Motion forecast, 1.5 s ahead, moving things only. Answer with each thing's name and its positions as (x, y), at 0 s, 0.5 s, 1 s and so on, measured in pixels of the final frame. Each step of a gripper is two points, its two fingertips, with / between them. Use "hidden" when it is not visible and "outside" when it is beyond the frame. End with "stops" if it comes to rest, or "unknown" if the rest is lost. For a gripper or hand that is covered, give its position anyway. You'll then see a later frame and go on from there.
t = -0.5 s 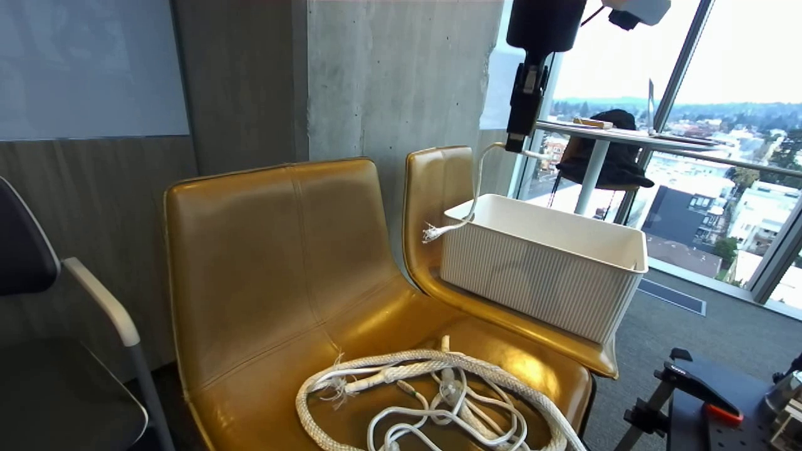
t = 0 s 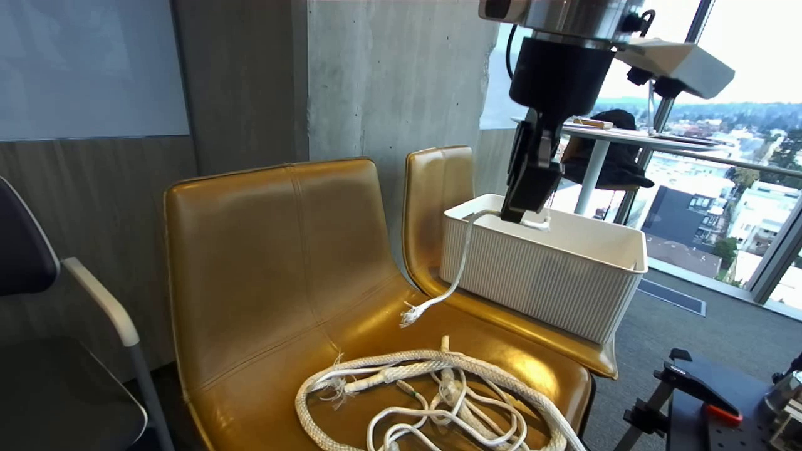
short white rope: (467, 253) (432, 286) (426, 337) (422, 386)
gripper: (509, 217)/(509, 220) (477, 252)/(477, 257) (452, 226)/(450, 245) (428, 201)/(417, 231)

